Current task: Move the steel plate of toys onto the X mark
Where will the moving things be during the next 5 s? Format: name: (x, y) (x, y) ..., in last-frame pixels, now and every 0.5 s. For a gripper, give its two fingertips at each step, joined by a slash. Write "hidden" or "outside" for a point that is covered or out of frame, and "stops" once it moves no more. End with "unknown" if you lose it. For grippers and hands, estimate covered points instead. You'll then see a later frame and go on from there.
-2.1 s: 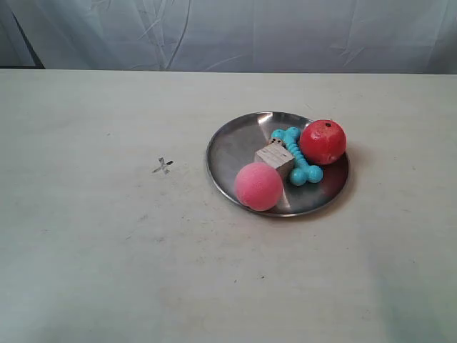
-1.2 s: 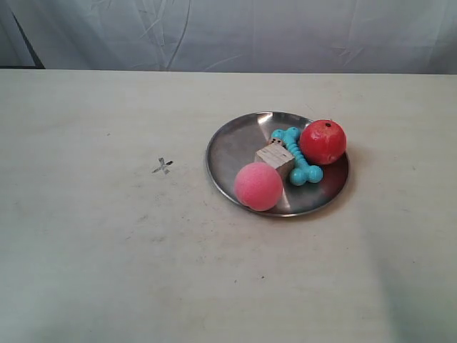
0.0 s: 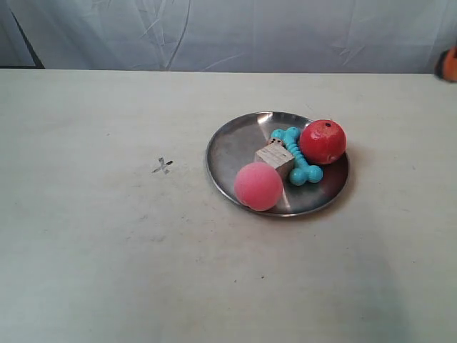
round steel plate: (278, 164) (278, 164) (278, 164) (278, 164) (278, 164) (276, 163) (270, 160) (264, 154) (247, 153) (200, 165) (157, 177)
pink ball: (258, 186) (258, 186) (258, 186) (258, 186) (258, 186) (257, 186) (250, 184) (243, 181) (225, 181) (176, 197) (129, 211)
red toy apple: (323, 142) (323, 142) (323, 142) (323, 142) (323, 142) (321, 141) (316, 138) (311, 131) (294, 126) (249, 137) (206, 148)
turquoise toy bone: (296, 156) (296, 156) (296, 156) (296, 156) (296, 156) (295, 155) (289, 153) (284, 146) (267, 143) (222, 155) (180, 166)
wooden cube: (275, 161) (275, 161) (275, 161) (275, 161) (275, 161) (273, 161) (268, 158) (261, 153) (242, 151) (196, 165) (152, 178)
small wooden die: (276, 144) (276, 144) (276, 144) (276, 144) (276, 144) (275, 143) (270, 140) (263, 134) (246, 131) (201, 144) (158, 157)
robot's left gripper: outside (124, 106)/(124, 106) (201, 137)/(201, 137) (199, 146)/(212, 137) (213, 165)/(226, 155) (214, 164)/(226, 156) (214, 164)/(224, 158) (215, 164)/(218, 162) (176, 160)/(182, 158) (106, 163)/(113, 161) (87, 186)/(93, 184)
robot's right gripper: (434, 93)/(434, 93) (348, 158)/(348, 158) (362, 170)/(362, 170) (351, 176)/(370, 190) (350, 180)/(370, 194) (338, 180)/(355, 197) (325, 195)/(327, 196) (328, 195)/(329, 196) (300, 177)/(302, 178) (243, 171)/(245, 172) (226, 201)/(228, 202)

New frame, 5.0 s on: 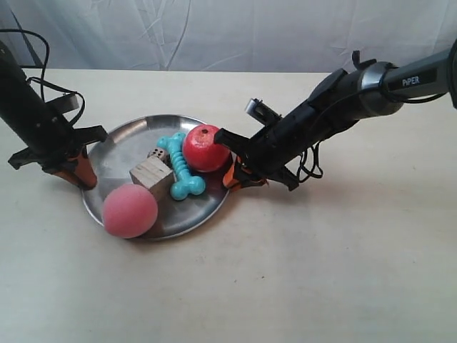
round steel plate: (157, 177) (151, 177) stops
pink ball: (130, 211) (122, 208) (119, 206) stops
red toy apple: (206, 148) (201, 150) (199, 151) stops
robot's left gripper: (87, 186)/(94, 184) (79, 186)/(86, 184) (78, 182)/(85, 181) (69, 184)/(85, 181) (58, 168)/(75, 166) (45, 107)/(46, 107) (4, 72)/(4, 72) outside outside outside outside
robot's right gripper: (227, 200)/(228, 201) (221, 203)/(222, 203) (212, 199)/(228, 205) (213, 200)/(229, 206) (216, 203)/(233, 207) (232, 175)/(248, 177) (335, 114)/(336, 114) (450, 40)/(450, 40) outside outside outside

